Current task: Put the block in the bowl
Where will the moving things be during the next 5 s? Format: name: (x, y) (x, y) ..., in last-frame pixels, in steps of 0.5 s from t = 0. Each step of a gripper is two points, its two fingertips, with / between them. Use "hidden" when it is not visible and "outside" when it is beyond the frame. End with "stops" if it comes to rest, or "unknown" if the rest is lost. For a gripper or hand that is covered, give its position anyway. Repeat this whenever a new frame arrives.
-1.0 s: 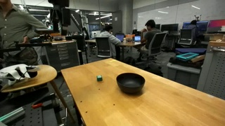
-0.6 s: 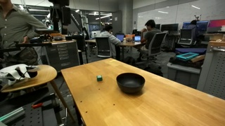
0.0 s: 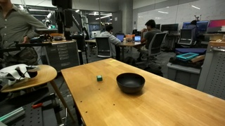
small green block: (99, 78) (99, 78) (99, 78) (99, 78) (99, 78) (99, 78) (99, 78) (99, 78) (99, 79) (101, 79) (107, 72)
gripper: (67, 37)/(61, 34) (80, 46)/(77, 45) (88, 55)/(87, 52) (93, 64)/(93, 60) (95, 71)/(95, 67) (97, 75)/(96, 70) (100, 79)/(99, 74) (100, 79)/(99, 76) (99, 79)/(98, 76) (101, 78)/(100, 76) (107, 72)/(106, 70)

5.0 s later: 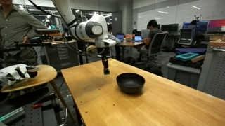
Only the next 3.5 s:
small green block: (107, 72) (116, 70) (124, 71) (126, 75) (128, 78) (129, 83) (128, 86) (128, 86)
gripper: (107, 72)/(106, 70) (116, 70)/(115, 68) (124, 71)/(123, 69) (127, 76)/(126, 73) (128, 79)/(127, 76) (128, 83)/(128, 79) (130, 84)/(129, 77) (132, 75)/(129, 68)

